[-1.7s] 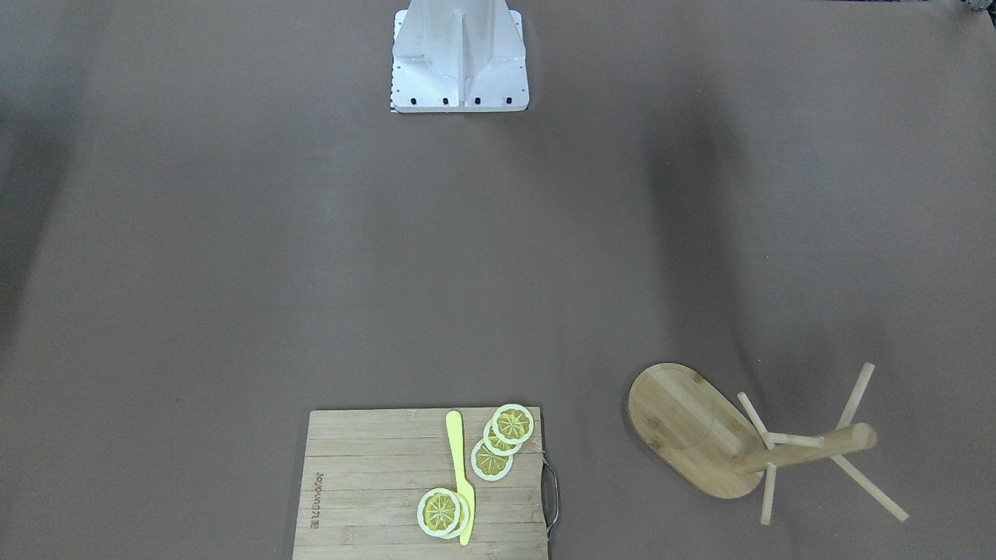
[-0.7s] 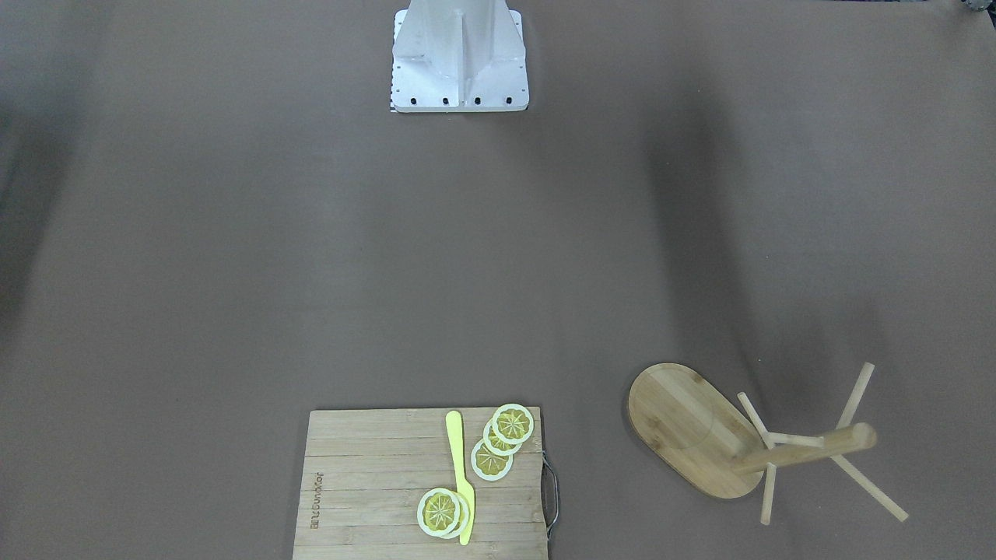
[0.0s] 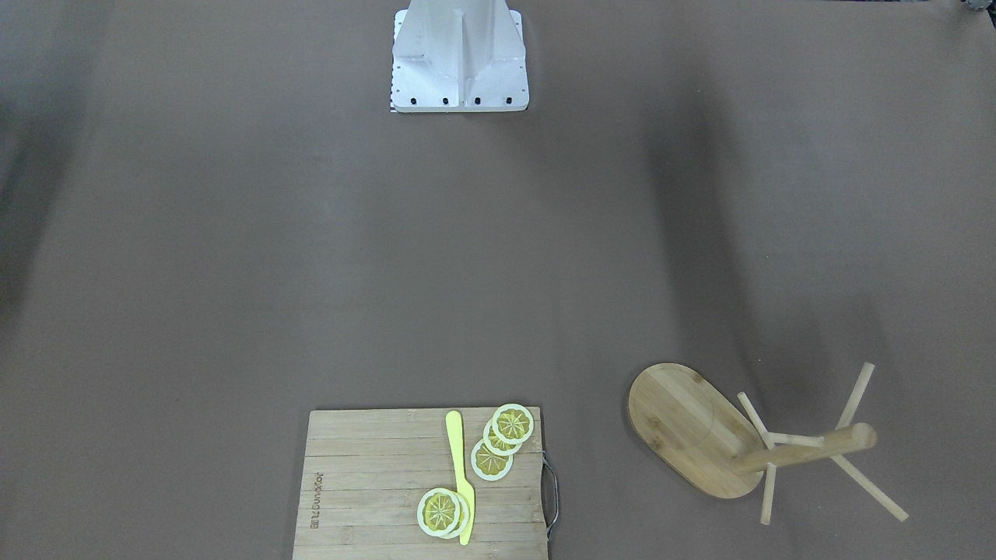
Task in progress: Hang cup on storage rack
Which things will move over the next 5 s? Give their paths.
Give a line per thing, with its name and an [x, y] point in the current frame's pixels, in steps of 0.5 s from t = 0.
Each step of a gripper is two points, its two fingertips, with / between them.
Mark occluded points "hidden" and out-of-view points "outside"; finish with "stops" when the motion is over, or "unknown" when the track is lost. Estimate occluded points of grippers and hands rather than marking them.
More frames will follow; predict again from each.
robot's right gripper: outside outside outside outside outside outside outside outside outside [139, 299]/[136, 300] [295, 284]/[292, 286]

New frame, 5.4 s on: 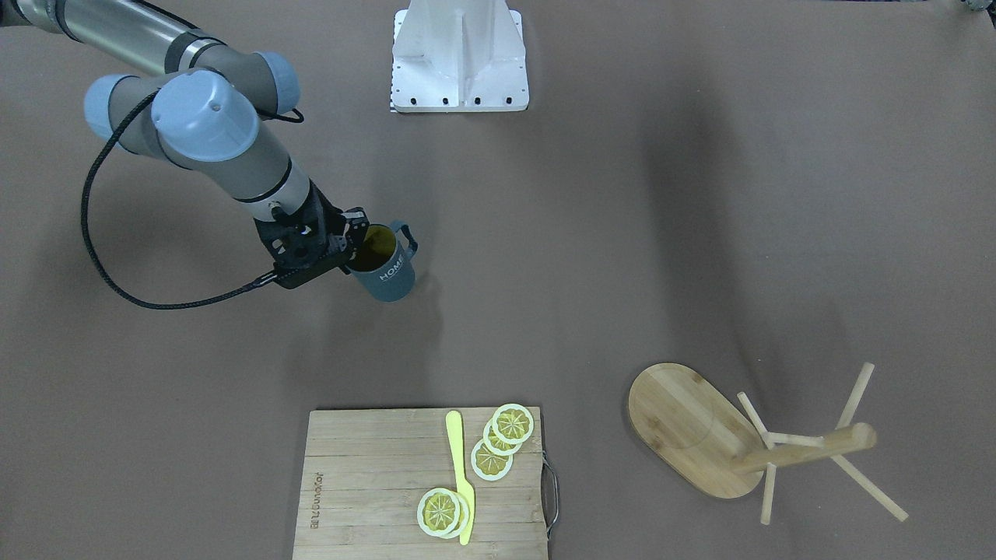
blue mug: [383, 261] [443, 249] [460, 243] [468, 243] stops
robot's left gripper: outside outside outside outside outside [993, 162]/[952, 140] [885, 196]/[839, 159] [733, 225]/[690, 179] [642, 230]/[604, 183] [561, 229]/[525, 188] [528, 228]/[494, 190]
robot's right gripper: [371, 267]/[368, 268] [423, 255]/[421, 256] [437, 247]/[434, 248] [446, 243]/[444, 244] [464, 235]/[425, 243] [365, 234]/[305, 245] [200, 259]/[137, 272] [143, 264]/[79, 276] [76, 291]/[8, 304] [51, 300]/outside [51, 301]/outside

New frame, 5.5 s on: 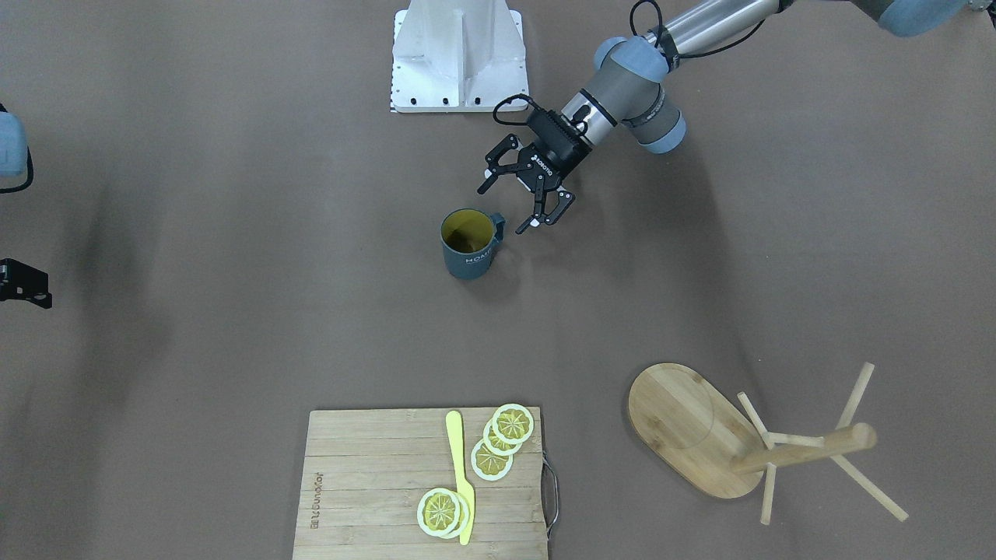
blue mug: [470, 244] [469, 243] [467, 238] [480, 242] [498, 250] [537, 274] [599, 317] [648, 355] [693, 391] [723, 415] [741, 426]
robot's left gripper: [511, 234]/[476, 198] [500, 232]/[482, 212] [494, 227]/[485, 218] [486, 210]/[477, 200] [501, 212]/[492, 201] [563, 250]/[556, 240] [627, 287]/[624, 282] [667, 311]/[670, 309] [705, 344]/[715, 346] [723, 368]/[736, 372] [740, 378]/[755, 382]
robot's right gripper: [50, 301]/outside [51, 300]/outside [51, 300]/outside [49, 300]/outside [45, 301]/outside [28, 301]/outside [13, 298]/outside stops

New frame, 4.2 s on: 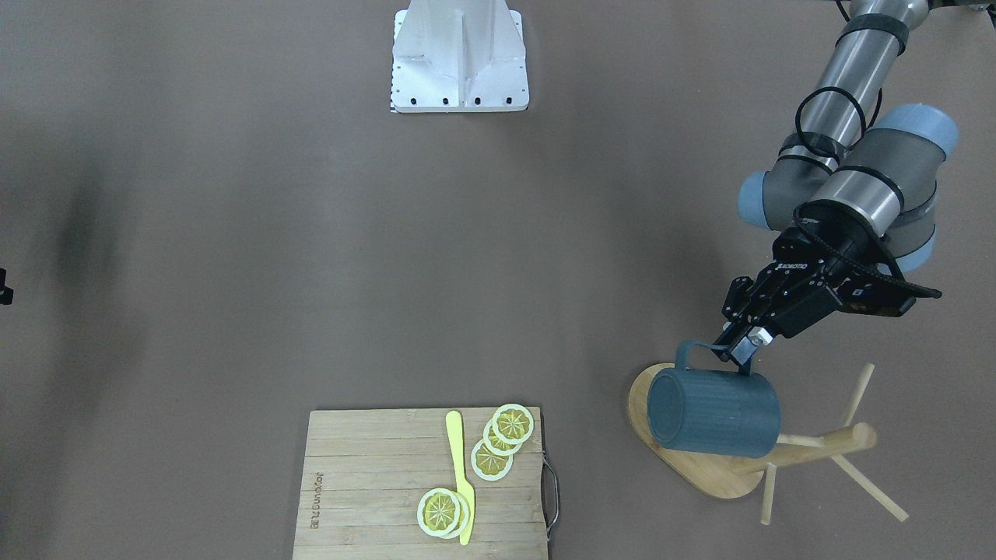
blue mug: [714, 409] [732, 420] [750, 431] [762, 434] [770, 434] [773, 430] [772, 439] [770, 449] stops
robot's left gripper: [717, 358]/[729, 361] [731, 374]/[745, 378] [750, 383]/[767, 388] [761, 387]/[778, 392] [770, 386]/[787, 391] [773, 383]/[789, 389] [775, 382]/[791, 387] [767, 379]/[798, 388] [763, 347]/[832, 362] [788, 314]/[842, 303] [818, 299]/[833, 265]
robot's right gripper: [12, 296]/outside [12, 296]/outside [12, 295]/outside [12, 295]/outside [12, 295]/outside [11, 289]/outside [10, 286]/outside [10, 287]/outside [10, 287]/outside outside outside

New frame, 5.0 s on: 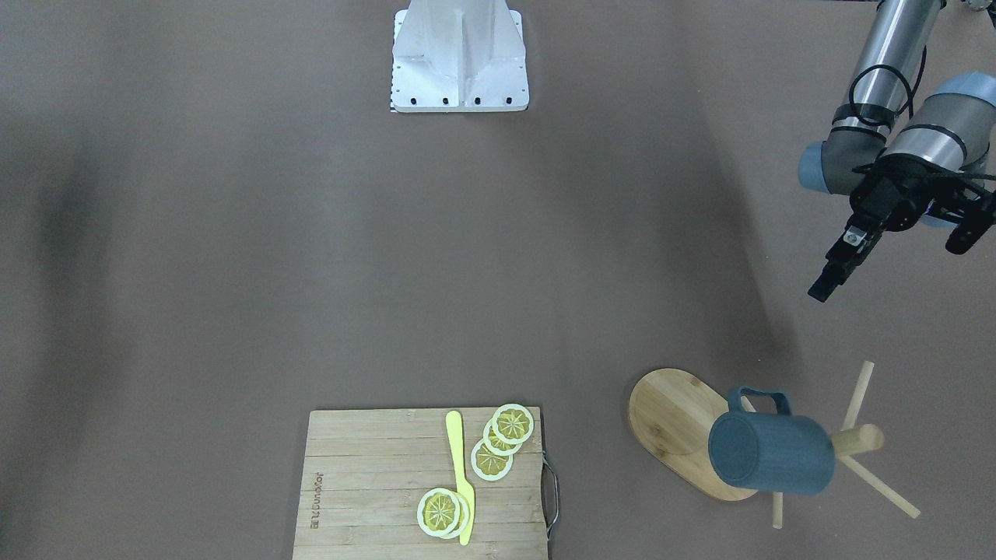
robot's left gripper: [812, 300]/[832, 267] [915, 312]/[897, 268] outside/[994, 331] outside outside outside/[978, 254] outside/[971, 230] outside/[972, 222] outside/[978, 209] outside/[987, 198] outside/[986, 199]

